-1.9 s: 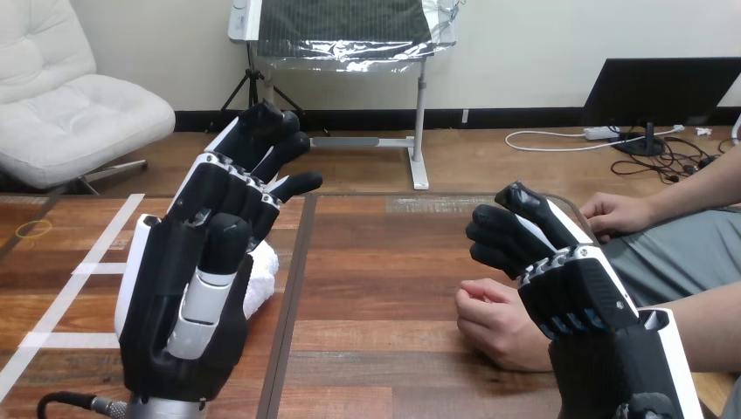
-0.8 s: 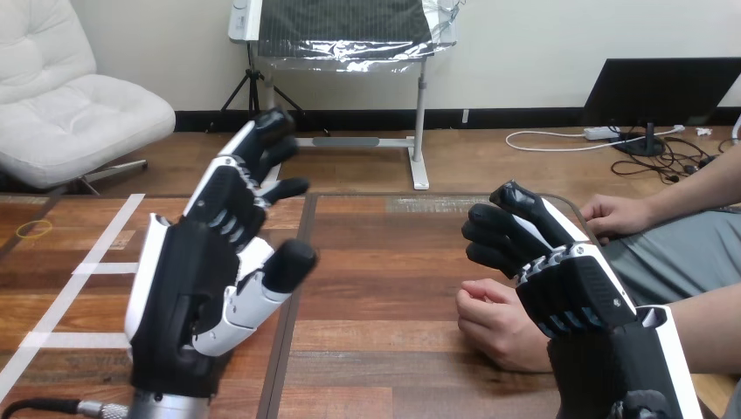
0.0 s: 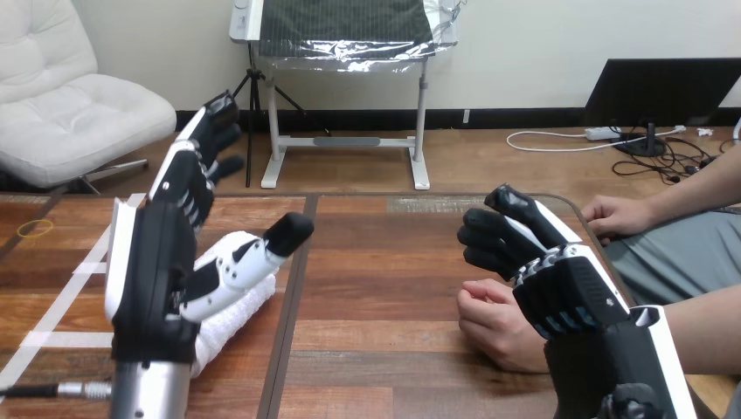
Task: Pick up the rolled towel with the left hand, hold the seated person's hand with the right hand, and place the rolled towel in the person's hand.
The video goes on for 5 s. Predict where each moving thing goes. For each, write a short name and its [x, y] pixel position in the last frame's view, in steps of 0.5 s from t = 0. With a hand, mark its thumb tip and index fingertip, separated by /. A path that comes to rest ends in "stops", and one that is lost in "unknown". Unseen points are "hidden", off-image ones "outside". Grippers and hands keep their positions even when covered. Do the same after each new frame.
left robot hand: [304, 221]/[228, 96] [316, 203]/[239, 85] [317, 197]/[240, 87] [318, 208]/[238, 110] [315, 212]/[234, 119] [314, 214]/[235, 127] [313, 227]/[233, 146] [307, 237]/[225, 159] [302, 248]/[218, 171] [292, 253]/[205, 177] [289, 257]/[201, 182]
right robot hand: [632, 397]/[491, 196] [621, 396]/[481, 200] [621, 394]/[480, 200] [619, 393]/[479, 201] [618, 393]/[477, 203] [617, 392]/[475, 204] stops

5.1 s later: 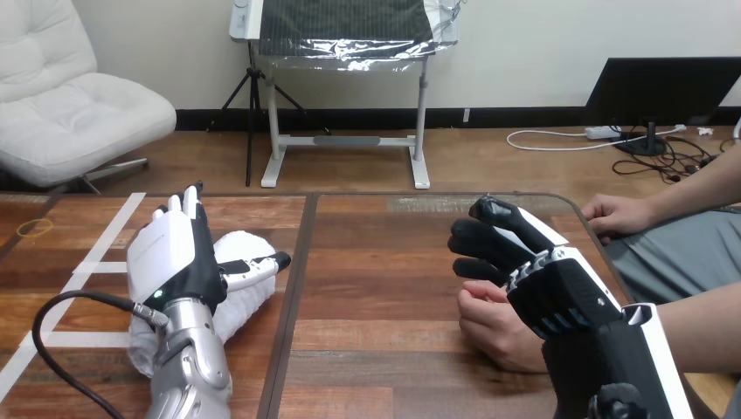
rolled white towel: [204, 303] [204, 303] [204, 303] [205, 303] [206, 302] [212, 312] [217, 319] [222, 325] [227, 326] [232, 323] [239, 311]
left robot hand: [288, 258]/[200, 183] [288, 258]/[197, 182] [291, 261]/[201, 183] [292, 265]/[207, 193] [293, 270]/[213, 205] [304, 277]/[229, 224] [309, 285]/[241, 237] [305, 293]/[248, 242] [308, 294]/[254, 244] [315, 288]/[266, 240] [321, 271]/[272, 227]
right robot hand: [615, 396]/[472, 208] [613, 398]/[470, 210] [612, 400]/[467, 213] [612, 400]/[467, 213] [613, 400]/[468, 213] [615, 400]/[468, 209] [619, 399]/[469, 206] [622, 396]/[471, 203] [635, 390]/[484, 198] [643, 387]/[493, 194] [641, 385]/[492, 197]

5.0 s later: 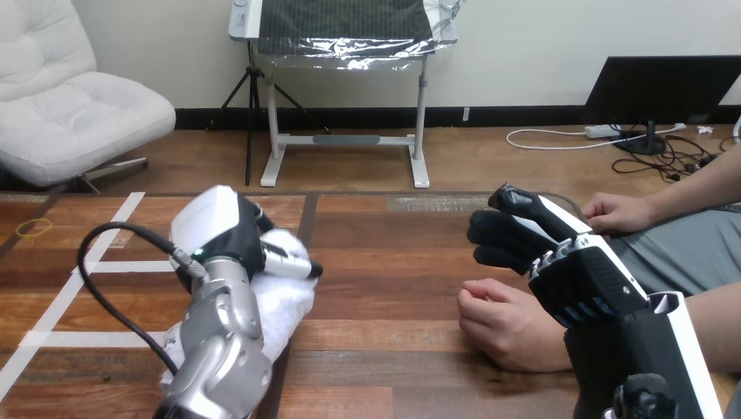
rolled white towel: [239, 311] [250, 293] [256, 270] [251, 226] [247, 190] [251, 170] [253, 164] [252, 165] [249, 167] [250, 169] [254, 177]
left robot hand: [321, 271]/[272, 227] [324, 241]/[276, 203] [322, 205]/[274, 171] [314, 151]/[257, 114] [308, 108]/[242, 67] [305, 82]/[235, 38] [305, 75]/[234, 31] [301, 76]/[230, 34] [296, 76]/[226, 38] [296, 79]/[227, 41] [297, 85]/[229, 49]
right robot hand: [641, 385]/[492, 197] [621, 375]/[491, 199] [575, 347]/[496, 187] [528, 323]/[505, 176] [511, 313]/[514, 171] [513, 309]/[522, 167] [531, 326]/[533, 188] [552, 342]/[545, 211] [564, 358]/[552, 232] [571, 371]/[558, 253] [581, 377]/[567, 268]

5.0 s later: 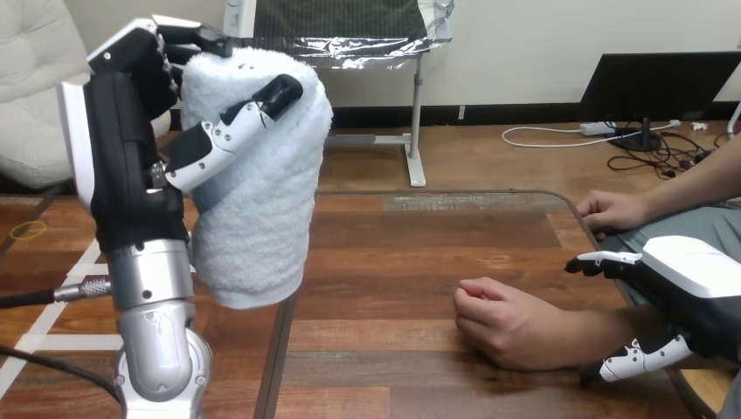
rolled white towel: [254, 176] [252, 183] [249, 183] [251, 183] [250, 183] [248, 182] [244, 181] [239, 180] stops
left robot hand: [298, 85]/[229, 49] [294, 90]/[227, 56] [291, 90]/[223, 56] [293, 90]/[226, 56] [292, 90]/[225, 56] [290, 90]/[222, 55] [284, 87]/[216, 54] [278, 85]/[209, 53] stops
right robot hand: [581, 376]/[567, 267] [585, 382]/[564, 275] [591, 387]/[563, 284] [596, 390]/[564, 290] [601, 389]/[567, 294] [603, 386]/[571, 298] [601, 379]/[573, 299] [600, 372]/[576, 300] [597, 369]/[578, 299] stops

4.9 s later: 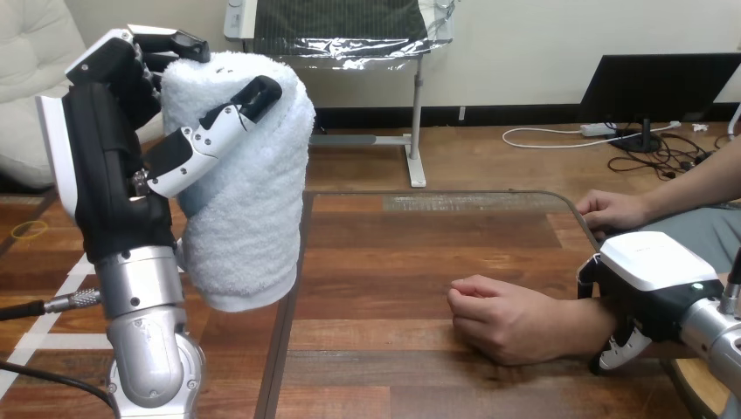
rolled white towel: [237, 179] [235, 179] [237, 185] [242, 188] [248, 190] [267, 191] [286, 191] [309, 186] [335, 188] [358, 199] [363, 212]
left robot hand: [276, 85]/[206, 53] [273, 85]/[205, 53] [274, 90]/[206, 60] [278, 93]/[211, 64] [282, 95]/[217, 68] [295, 98]/[234, 72] [313, 99]/[254, 76] [329, 95]/[275, 75] [350, 98]/[301, 80] [370, 110]/[327, 94] [370, 123]/[331, 111]
right robot hand: [593, 367]/[582, 299] [592, 369]/[584, 297] [589, 370]/[584, 297] [586, 364]/[583, 293] [582, 356]/[581, 286] [571, 335]/[572, 262] [559, 319]/[561, 245] [550, 311]/[554, 238] [540, 304]/[544, 231] [527, 294]/[532, 221] [518, 288]/[522, 217]
human hand on the left: [452, 282]/[450, 296] [454, 281]/[453, 295] [454, 280]/[453, 294] [450, 275]/[439, 289] [443, 265]/[420, 284] [433, 233]/[397, 265] [420, 212]/[389, 251] [409, 208]/[382, 254] [392, 206]/[370, 248] [390, 203]/[349, 232] [387, 206]/[334, 231]

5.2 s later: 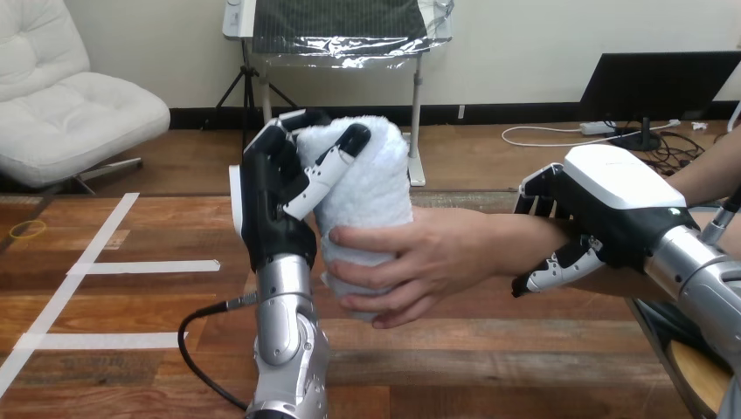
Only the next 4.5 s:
rolled white towel: [360, 218] [362, 225] [364, 224] [375, 206] [392, 177] [403, 171] [409, 186] [411, 194] stops
left robot hand: [365, 128]/[326, 118] [364, 138]/[326, 128] [365, 137]/[329, 128] [374, 115]/[340, 96] [388, 80]/[358, 43] [358, 49]/[356, 13] [294, 48]/[325, 11] [258, 64]/[303, 22] [244, 81]/[294, 35] [235, 91]/[288, 43]
right robot hand: [515, 287]/[519, 216] [514, 289]/[515, 219] [515, 289]/[515, 219] [510, 289]/[512, 217] [500, 290]/[508, 213] [495, 285]/[497, 206] [499, 285]/[494, 199] [508, 271]/[504, 179] [518, 244]/[519, 148] [524, 228]/[528, 130]
human hand on the left: [384, 209]/[330, 235] [384, 214]/[333, 241] [386, 213]/[336, 239] [396, 201]/[345, 222] [411, 181]/[358, 195] [420, 179]/[367, 190] [425, 197]/[372, 206] [428, 206]/[374, 216] stops

